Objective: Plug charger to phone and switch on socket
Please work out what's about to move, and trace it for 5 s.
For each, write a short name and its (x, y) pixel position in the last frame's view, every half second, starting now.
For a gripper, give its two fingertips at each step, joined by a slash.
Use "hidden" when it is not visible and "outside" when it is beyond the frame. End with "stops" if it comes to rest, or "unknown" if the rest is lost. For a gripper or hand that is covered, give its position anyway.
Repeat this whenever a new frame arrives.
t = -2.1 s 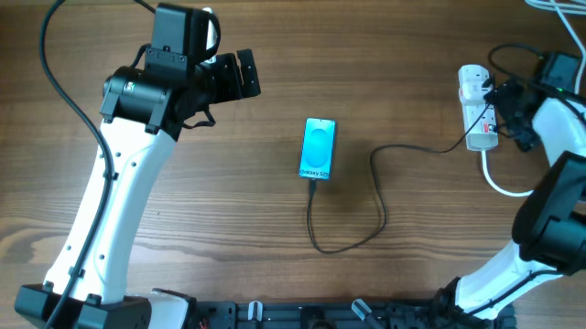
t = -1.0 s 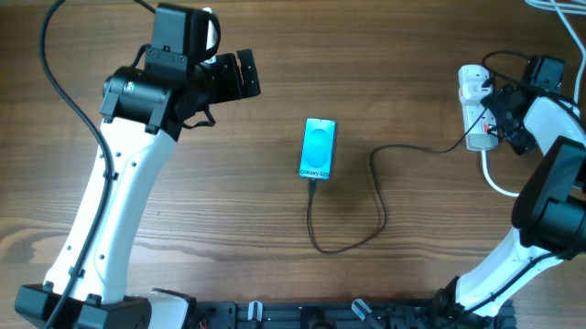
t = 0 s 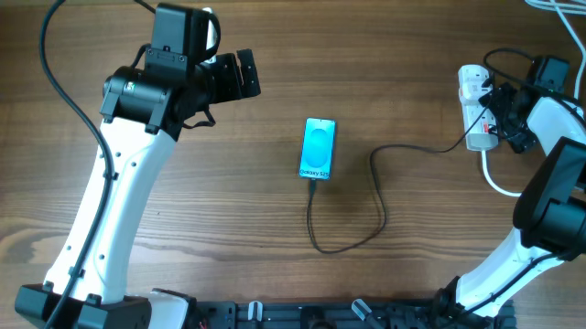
robot's right gripper: (489, 106)/(514, 138) (509, 110)/(536, 147) (529, 132)/(567, 179) (492, 177)/(523, 218) (496, 181)/(527, 223) (444, 183)/(501, 180) (413, 179)/(466, 162) (414, 170)/(466, 161) (422, 169)/(473, 166) stops

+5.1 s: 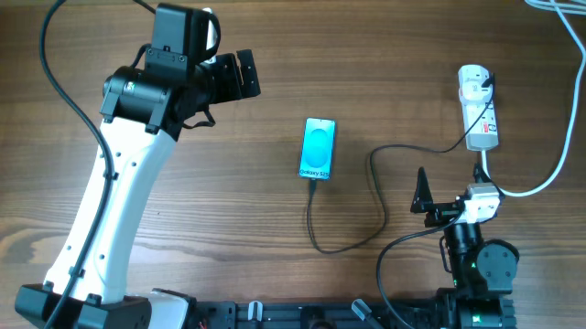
robot's left gripper: (204, 80)/(254, 71) (193, 117)/(245, 108) (154, 187)/(202, 171) (169, 187)/(214, 181) (168, 184)/(215, 185) (152, 169)/(201, 169) (155, 174)/(204, 175) (140, 178)/(190, 172) stops

